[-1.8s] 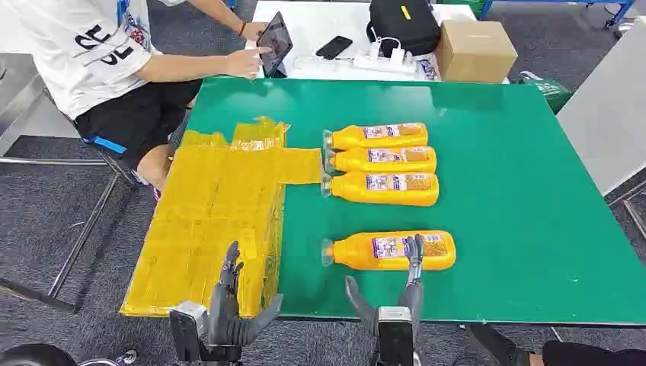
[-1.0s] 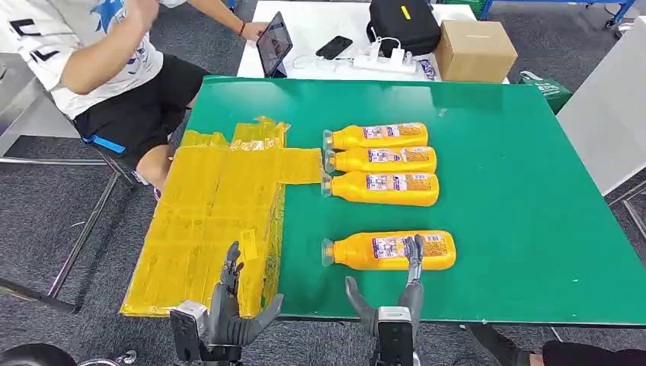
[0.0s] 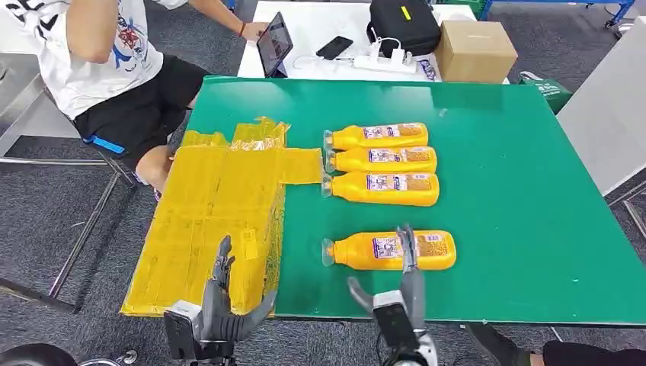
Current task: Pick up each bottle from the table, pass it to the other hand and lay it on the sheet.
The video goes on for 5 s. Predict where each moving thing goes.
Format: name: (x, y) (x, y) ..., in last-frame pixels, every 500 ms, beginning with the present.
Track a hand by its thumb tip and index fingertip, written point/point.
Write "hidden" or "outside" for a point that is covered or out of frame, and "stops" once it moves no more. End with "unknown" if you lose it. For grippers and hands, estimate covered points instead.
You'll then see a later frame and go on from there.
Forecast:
orange detergent bottle: (392, 251) (392, 251) (392, 251) (391, 249) (389, 244) (386, 238) (384, 231) (374, 217) (339, 193) (308, 219) (277, 244)
left robot hand: (274, 292)/(227, 237) (274, 292)/(230, 237) (274, 292)/(232, 237) (276, 291)/(235, 238) (280, 292)/(241, 240) (284, 292)/(246, 241) (286, 291)/(250, 241) (286, 290)/(250, 241) (282, 286)/(246, 238) (279, 285)/(247, 230) (276, 284)/(248, 222)
right robot hand: (350, 278)/(406, 225) (372, 279)/(413, 224) (389, 277)/(419, 219) (396, 270)/(422, 212) (401, 264)/(420, 209) (407, 262)/(419, 209) (410, 260)/(417, 211) (399, 251)/(409, 209) (361, 238)/(383, 188) (331, 265)/(352, 213) (302, 292)/(321, 238)
human hand on the left: outside outside (165, 136)/(171, 142) (166, 148)/(171, 156) (163, 150)/(168, 158) (163, 149)/(168, 158) (166, 147)/(171, 155) (168, 146)/(173, 154) (172, 142)/(176, 150) (174, 139)/(178, 146) (176, 135)/(180, 142)
human hand on the right: (265, 25)/(264, 36) (267, 25)/(265, 36) (266, 25)/(265, 36) (264, 26)/(263, 36) (264, 29)/(263, 39) (263, 33)/(262, 42) (262, 34)/(261, 43) (249, 35)/(250, 45) (201, 48)/(210, 58) (224, 81)/(244, 87) (246, 115)/(279, 115)

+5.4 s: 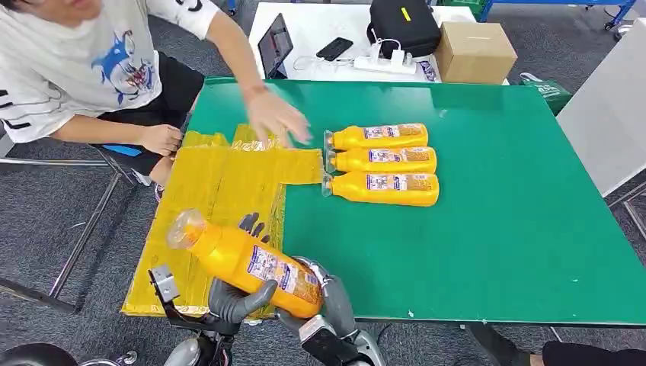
orange detergent bottle: (252, 265) (254, 269) (256, 274) (246, 264) (188, 200) (179, 188) (203, 211) (218, 226) (219, 232) (219, 228) (219, 225)
orange detergent bottle: (383, 188) (388, 211) (393, 234) (397, 252) stops
left robot hand: (274, 283)/(248, 215) (276, 287)/(247, 224) (279, 291)/(246, 232) (270, 281)/(232, 228) (214, 213)/(167, 176) (196, 201)/(168, 168) (203, 226)/(212, 191) (208, 242)/(237, 204) (212, 244)/(234, 200) (193, 225)/(194, 184) (173, 207)/(153, 168)
right robot hand: (278, 313)/(296, 258) (273, 317)/(292, 255) (269, 321)/(289, 252) (274, 319)/(294, 242) (315, 290)/(334, 202) (353, 272)/(384, 179) (387, 263)/(442, 167) (401, 259)/(461, 164) (385, 265)/(424, 175) (353, 266)/(391, 185) (322, 266)/(359, 196)
human hand on the left: (178, 132)/(182, 140) (174, 140)/(177, 149) (170, 148)/(172, 158) (167, 151)/(168, 163) (167, 139)/(171, 150) (168, 136)/(173, 145) (172, 139)/(176, 147) (174, 141)/(178, 148) (176, 143)/(180, 151) (168, 150)/(170, 160) (161, 157)/(160, 169)
human hand on the right: (264, 142)/(307, 138) (232, 148)/(268, 147) (200, 155)/(228, 156) (159, 151)/(179, 157) (87, 102)/(87, 123) (56, 69)/(50, 95) (52, 47)/(50, 70) (57, 47)/(60, 69) (74, 81)/(87, 104) (126, 127)/(125, 147) (178, 173)/(163, 190)

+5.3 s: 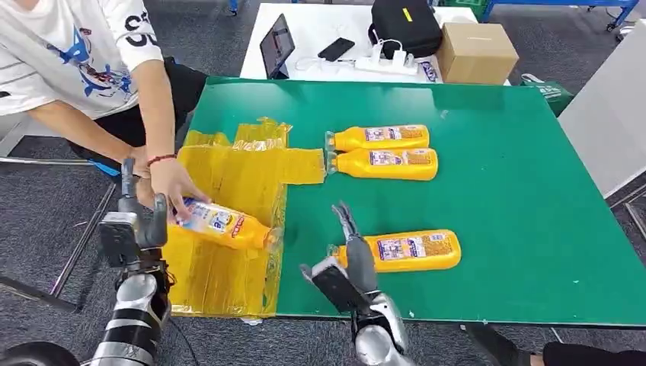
orange detergent bottle: (219, 223) (233, 122) stops
orange detergent bottle: (397, 252) (404, 247) (404, 240) (404, 240) (404, 244) (408, 248) (378, 244) (367, 241) (355, 239) (345, 229) (357, 198)
left robot hand: (161, 196)/(129, 159) (209, 220)/(158, 179) (219, 230)/(169, 185) (227, 234)/(179, 188) (234, 235)/(189, 189) (240, 235)/(197, 190) (243, 235)/(201, 190) (245, 235)/(203, 191) (246, 236)/(204, 192) (246, 236)/(204, 193) (241, 235)/(198, 198)
right robot hand: (303, 267)/(339, 202) (350, 246)/(382, 190) (368, 244)/(391, 186) (397, 253)/(411, 195) (434, 269)/(438, 213) (461, 286)/(459, 228) (422, 274)/(427, 215) (409, 271)/(415, 219) (397, 268)/(402, 222) (384, 261)/(394, 219) (381, 245)/(407, 200)
human hand on the left: (156, 162)/(154, 175) (163, 149)/(167, 158) stops
human hand on the right: (209, 200)/(186, 216) (215, 105)/(204, 115) (97, 79)/(93, 96) (49, 71)/(53, 92) (48, 74)/(60, 97) (40, 68)/(50, 92) (50, 73)/(55, 96) (53, 76)/(62, 98) (56, 79)/(69, 100) (60, 82)/(74, 104) (72, 84)/(80, 105)

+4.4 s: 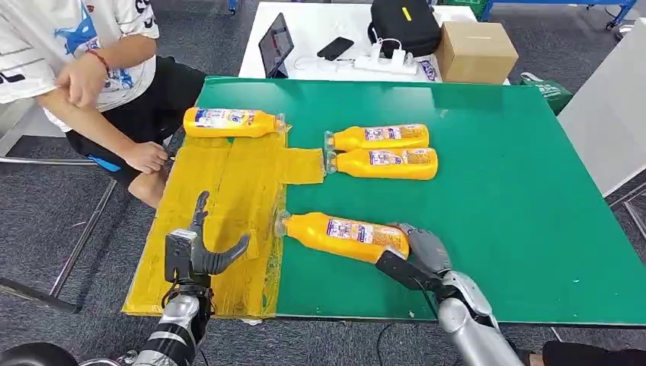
orange detergent bottle: (345, 237) (352, 202) (365, 192) (324, 215) (297, 230) (262, 254) (252, 263) (251, 265) (251, 264) (255, 255) (248, 248)
orange detergent bottle: (384, 164) (384, 164) (384, 164) (384, 164) (392, 168) (409, 235) (413, 252) stops
left robot hand: (247, 237)/(206, 192) (242, 235)/(198, 196) (243, 240)/(203, 202) (263, 262)/(241, 204) (272, 272)/(243, 220) (275, 276)/(255, 212) (277, 282)/(261, 212) (278, 283)/(261, 213) (279, 283)/(261, 213) (275, 272)/(263, 218) (269, 264)/(249, 221)
right robot hand: (387, 265)/(393, 224) (378, 247)/(402, 202) (383, 245)/(416, 199) (352, 267)/(379, 219) (327, 282)/(350, 231) (299, 299)/(318, 245) (289, 303)/(302, 250) (288, 304)/(300, 251) (288, 304)/(300, 251) (278, 308)/(300, 244) (276, 304)/(303, 238)
human hand on the left: (164, 149)/(168, 157) (164, 148)/(168, 156) (178, 140)/(184, 149) (253, 104)/(264, 118) (339, 150)/(350, 166) (364, 222)/(371, 241) (336, 140)/(348, 152) (171, 54)/(189, 69) (114, 33)/(137, 48) (123, 32)/(147, 43) (203, 54)/(221, 59)
human hand on the right: (59, 81)/(74, 102) (67, 85)/(78, 106) (107, 79)/(108, 95) (211, 69)/(221, 77) (225, 78)/(245, 74) (225, 81)/(245, 76) (224, 79)/(244, 75) (209, 78)/(243, 75) (206, 77)/(229, 75) stops

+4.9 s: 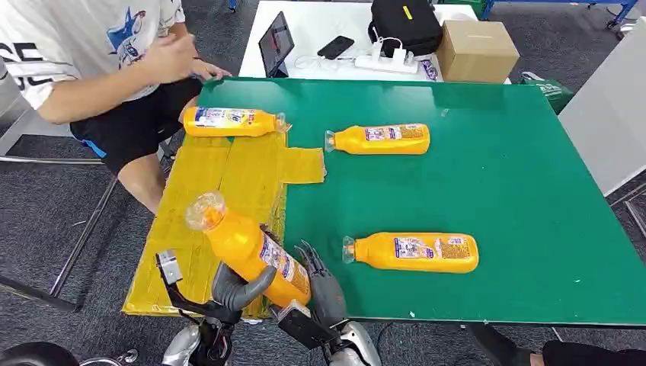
orange detergent bottle: (253, 253) (226, 229) (177, 185) (180, 160) (202, 207) (205, 223) (207, 223) stops
orange detergent bottle: (378, 139) (389, 146) (403, 190) (404, 185) stops
left robot hand: (273, 269)/(257, 223) (254, 242)/(215, 213) (212, 195)/(158, 177) (200, 179)/(160, 145) (197, 226)/(210, 188) (195, 240)/(222, 205) (196, 240)/(222, 200) (197, 239)/(222, 193) (192, 203)/(167, 168) (147, 193)/(70, 171) (169, 209)/(92, 181)
right robot hand: (273, 308)/(302, 242) (289, 288)/(307, 225) (326, 272)/(351, 183) (362, 271)/(404, 162) (414, 254)/(493, 152) (414, 226)/(500, 156) (391, 218)/(478, 159) (366, 216)/(455, 161) (327, 232)/(391, 168) (343, 253)/(382, 195) (365, 260)/(394, 208)
human hand on the left: (172, 36)/(193, 39) (330, 123)/(334, 138) (354, 179)/(359, 198) (357, 170)/(366, 190) (220, 76)/(236, 90) (162, 135)/(149, 160) (160, 161)/(138, 188) (165, 168)/(142, 194) (149, 170)/(127, 197) (116, 167)/(106, 187) (147, 160)/(138, 184)
human hand on the right: (207, 78)/(230, 74) (207, 80)/(225, 75) (207, 80)/(224, 76) (207, 80)/(224, 76) (205, 79)/(222, 76) (205, 80)/(222, 77) (204, 81)/(222, 77) (204, 82)/(223, 78) (203, 81)/(217, 77) (204, 81)/(216, 74) (202, 83)/(211, 73)

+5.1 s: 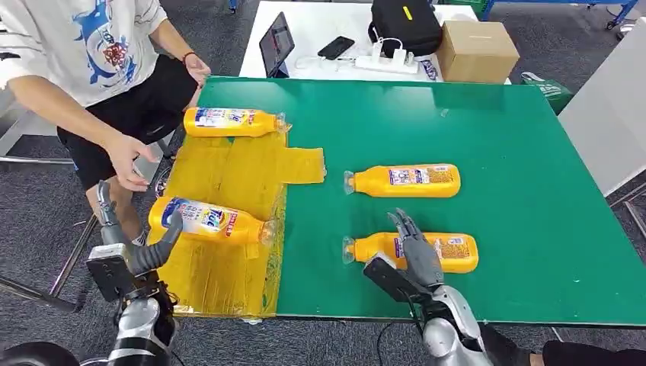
orange detergent bottle: (211, 221) (213, 201) (231, 143) stops
orange detergent bottle: (413, 252) (415, 250) (416, 248) (418, 247) (417, 245) (409, 238) (392, 205) (405, 160) (392, 176) (302, 233) (280, 252)
left robot hand: (178, 213)/(103, 183) (190, 218)/(118, 185) (199, 221)/(133, 187) (210, 226)/(151, 186) (219, 229)/(165, 187) (227, 228)/(175, 190) (237, 231)/(187, 194) (254, 238)/(214, 196) (277, 251)/(250, 193) (285, 267)/(258, 203) (286, 272)/(257, 214)
right robot hand: (368, 261)/(397, 209) (378, 255)/(405, 205) (386, 253)/(408, 203) (416, 263)/(429, 208) (435, 269)/(443, 211) (430, 266)/(434, 214) (407, 242)/(418, 198) (402, 209)/(441, 166) (383, 227)/(429, 187) (310, 280)/(336, 236) (290, 297)/(310, 250)
human hand on the left: (156, 159)/(147, 184) (184, 171)/(175, 199) (195, 123)/(203, 143) (169, 144)/(173, 157) (153, 156)/(154, 166) stops

